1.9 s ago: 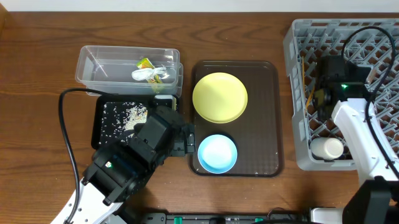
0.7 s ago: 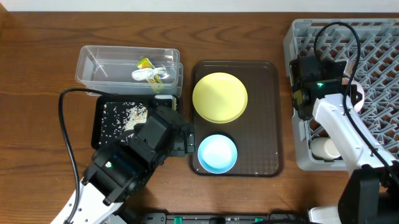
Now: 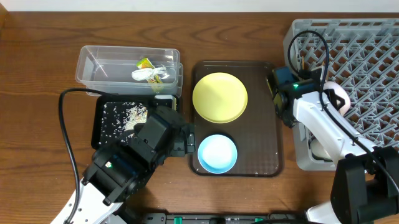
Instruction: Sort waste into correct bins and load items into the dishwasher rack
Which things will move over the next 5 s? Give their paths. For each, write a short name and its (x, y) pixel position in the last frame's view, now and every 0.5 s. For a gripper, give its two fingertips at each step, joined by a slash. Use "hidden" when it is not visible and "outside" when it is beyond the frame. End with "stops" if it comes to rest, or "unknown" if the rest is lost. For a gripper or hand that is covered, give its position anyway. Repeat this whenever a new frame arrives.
light blue bowl: (218, 154) (218, 154) (218, 154) (222, 149) (256, 117) (337, 50) hidden (326, 73) (317, 83) stops
yellow plate: (220, 98) (220, 98) (220, 98) (220, 98) (220, 98) (220, 98) (220, 98) (220, 98) (220, 98) (222, 100) (228, 105)
pale pink bowl: (335, 100) (323, 113) (319, 119) stops
robot's right gripper: (342, 103)/(344, 103) (299, 105)/(319, 104) (228, 134)/(250, 129) (237, 153)/(239, 153) (281, 104)/(281, 104) (365, 66)/(365, 66) (359, 72)/(359, 72) (323, 82)/(332, 82) (272, 93)/(289, 92) (235, 111)/(250, 113) (249, 114)/(249, 114)

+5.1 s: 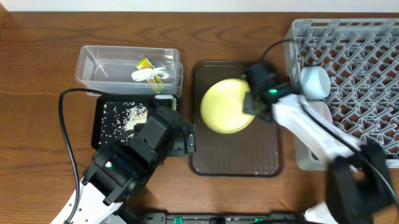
yellow plate: (229, 106) (312, 56) (355, 69) (361, 83) (353, 89) stops
robot's left gripper: (157, 129)/(190, 128) (157, 129)/(190, 128) (157, 129)/(190, 128) (157, 129)/(190, 128) (157, 129)/(190, 128) (157, 129)/(190, 128) (157, 129)/(190, 128) (157, 129)/(190, 128) (157, 129)/(190, 128) (157, 129)/(190, 128) (139, 98)/(173, 99)
robot's right gripper: (259, 105)/(259, 105) (373, 62)/(373, 62) outside (365, 74)/(394, 76) (288, 85)/(330, 80) (266, 135)/(301, 119) (273, 123)/(312, 107) (261, 143)/(292, 129) (258, 143)/(288, 129) stops

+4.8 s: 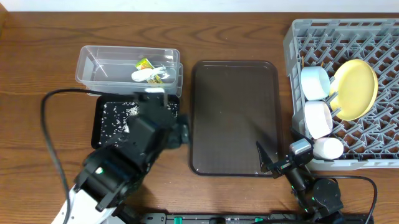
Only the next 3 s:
robot's left gripper: (150, 118)/(183, 116) (118, 108)/(152, 110) (110, 121)/(143, 124) (117, 127)/(148, 130) (120, 127)/(150, 130) stops

